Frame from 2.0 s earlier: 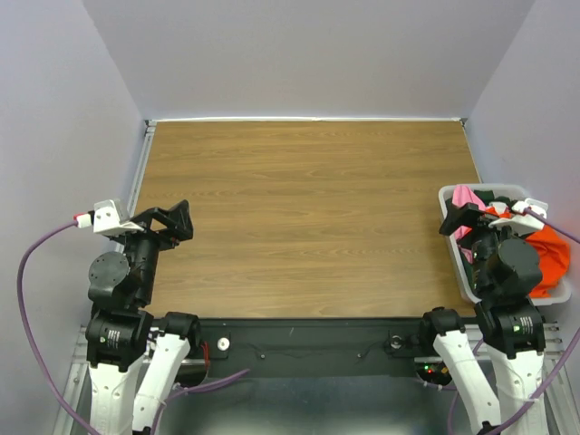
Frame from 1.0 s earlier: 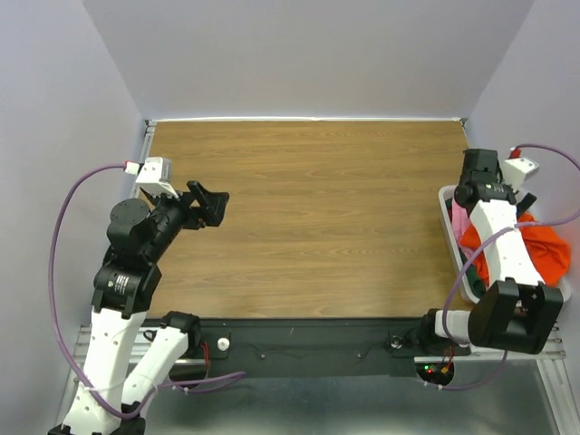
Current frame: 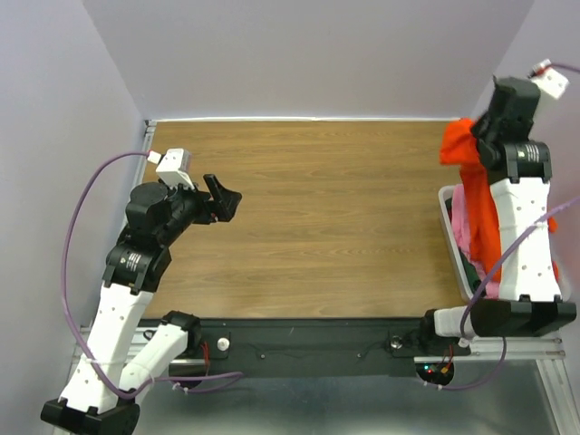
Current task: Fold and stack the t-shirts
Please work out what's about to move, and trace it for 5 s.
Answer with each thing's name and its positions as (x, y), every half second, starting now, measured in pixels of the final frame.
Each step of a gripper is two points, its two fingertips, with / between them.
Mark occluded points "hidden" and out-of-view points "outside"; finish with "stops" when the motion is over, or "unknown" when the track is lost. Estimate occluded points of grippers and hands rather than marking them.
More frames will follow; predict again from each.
orange t-shirt: (494, 204) (361, 140) (287, 193) (289, 223) (286, 222) (285, 221) (293, 210) (308, 187) (308, 186) (308, 186) (304, 188)
robot's left gripper: (212, 193)/(240, 194) (208, 186)/(237, 185) (210, 195)/(238, 193) (240, 216)/(263, 209) (207, 216)/(225, 203) (206, 219)/(225, 207) (208, 222)/(227, 210) (211, 223)/(231, 212) (221, 221)/(237, 214) (235, 225)/(243, 221) (218, 215)/(218, 215)
robot's right gripper: (492, 122)/(492, 122) (345, 61)/(345, 61) (346, 203)/(369, 204) (344, 224)/(362, 219) (283, 230)/(296, 220) (281, 230)/(281, 230) (330, 175)/(330, 175) (382, 156)/(405, 160) (354, 211)/(371, 210) (347, 235)/(364, 232) (368, 217)/(368, 217)

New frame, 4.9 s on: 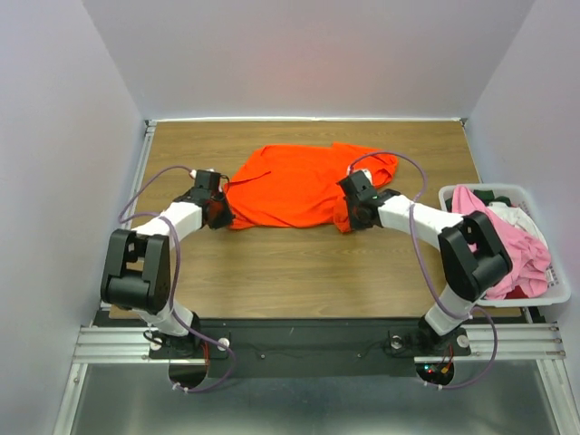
orange t-shirt: (308, 186) (286, 195) (283, 198) (283, 198) (283, 198) (290, 198) (293, 194) (299, 194) stops
robot's left gripper: (231, 222)/(231, 222) (182, 190)/(182, 190) (191, 212)/(193, 211) (155, 211)/(176, 196) (170, 223)/(190, 209) (209, 216)/(225, 209) (221, 188)/(233, 183) (202, 215)/(214, 207) (205, 212)/(217, 204) (207, 225)/(216, 219) (209, 222)/(215, 217)
robot's right gripper: (361, 223)/(361, 223) (417, 174)/(417, 174) (378, 213)/(391, 214) (357, 219)/(369, 221) (370, 219)/(370, 219) (393, 218)/(393, 218) stops

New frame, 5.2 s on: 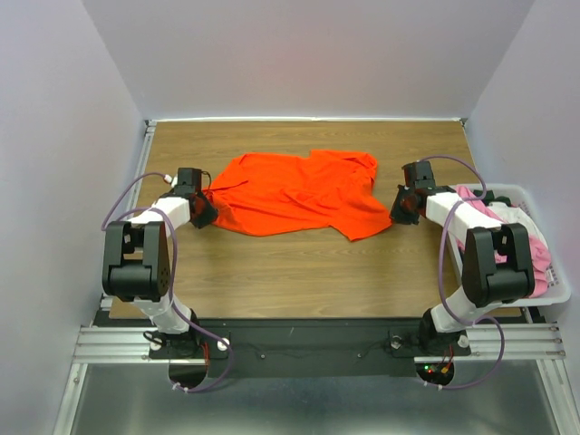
orange t-shirt: (301, 194) (301, 194) (288, 181) (288, 134) (282, 131) (292, 147) (312, 118) (315, 154) (306, 204) stops
robot's left gripper: (211, 221)/(214, 218) (213, 220)/(213, 220) (187, 165)/(187, 165) (151, 66)/(151, 66) (136, 59)/(136, 59) (175, 41)/(175, 41) (166, 21)/(166, 21) (204, 187)/(204, 187) (200, 211)/(200, 211) (198, 228)/(198, 228) (192, 231)/(192, 231)
robot's right gripper: (395, 220)/(395, 220) (396, 219)/(396, 219) (405, 180)/(405, 180) (438, 88)/(438, 88) (481, 53)/(481, 53) (437, 34)/(437, 34) (467, 11)/(467, 11) (422, 171)/(422, 171) (418, 224)/(418, 224) (414, 233)/(414, 233) (407, 218)/(407, 218)

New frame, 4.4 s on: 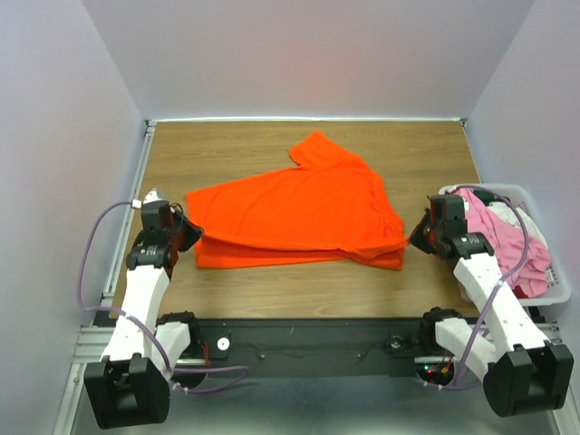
orange t-shirt: (303, 208) (302, 206) (302, 204) (301, 201) (296, 172) (294, 170) (294, 187) (293, 195) (291, 197) stops
robot's left gripper: (200, 229)/(200, 229) (194, 232)/(194, 232) (200, 214)/(200, 214) (218, 207)/(218, 207) (213, 171)/(213, 171) (192, 195)/(192, 195) (190, 235)/(190, 235) (185, 244)/(185, 244) (169, 256)/(185, 233) (186, 225)/(205, 210) (201, 222)/(221, 209)
robot's right gripper: (413, 238)/(413, 238) (408, 224)/(408, 224) (395, 203)/(395, 203) (375, 213)/(375, 213) (370, 176)/(370, 176) (391, 194)/(391, 194) (399, 237)/(399, 237) (398, 263)/(398, 263) (387, 261)/(400, 270) (359, 262)/(368, 263) (355, 281)/(366, 282)

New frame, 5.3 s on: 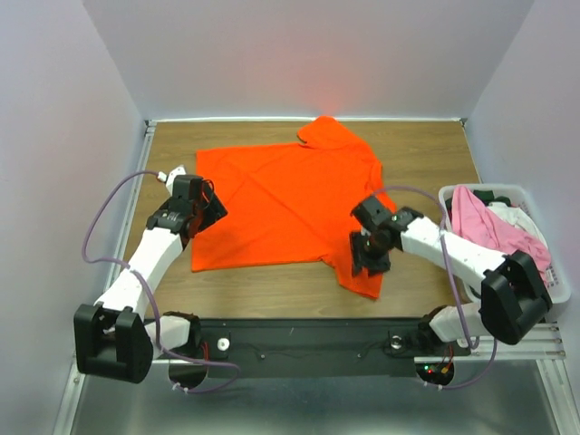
robot's left gripper: (201, 223)/(221, 211) (218, 206)/(233, 199) (215, 225)/(229, 216) (206, 229)/(227, 216) (199, 250)/(217, 233) (190, 268)/(202, 249) (190, 279)/(200, 260) (194, 270)/(195, 269) (194, 266)/(194, 266) stops
robot's right gripper: (354, 275)/(368, 275) (364, 198)/(376, 199) (378, 203)/(389, 206) (383, 197)/(395, 200) (388, 242)/(400, 247) (386, 249)/(397, 255) (386, 237)/(397, 242) (388, 236)/(400, 241) (386, 249)/(395, 253) (382, 245)/(389, 249) (390, 247)/(390, 247)

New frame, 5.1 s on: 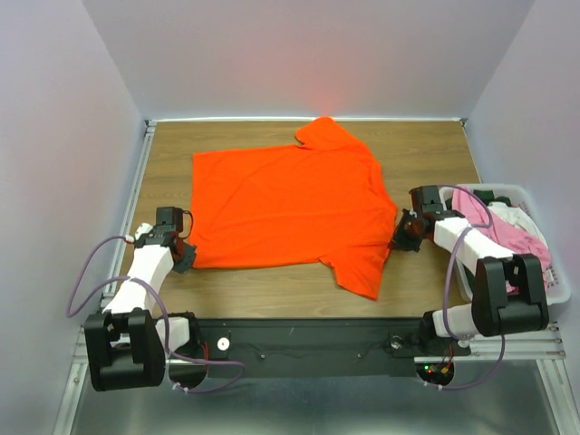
orange t-shirt: (295, 206) (295, 202) (295, 195) (295, 190) (295, 190) (295, 190) (295, 190) (295, 190) (295, 190) (294, 187) (293, 186)
robot's left gripper: (189, 264)/(189, 264) (183, 253)/(183, 253) (185, 244)/(185, 244) (187, 232)/(187, 232) (188, 231)/(189, 230) (173, 226)/(190, 210) (183, 239)/(197, 226) stops
robot's right gripper: (391, 246)/(391, 246) (394, 236)/(394, 236) (392, 220)/(392, 220) (388, 211)/(388, 211) (386, 213)/(390, 214) (380, 208)/(394, 213) (364, 253)/(378, 259) (359, 259)/(372, 264) (365, 259)/(365, 259) (353, 201)/(353, 201) (348, 177)/(348, 177)

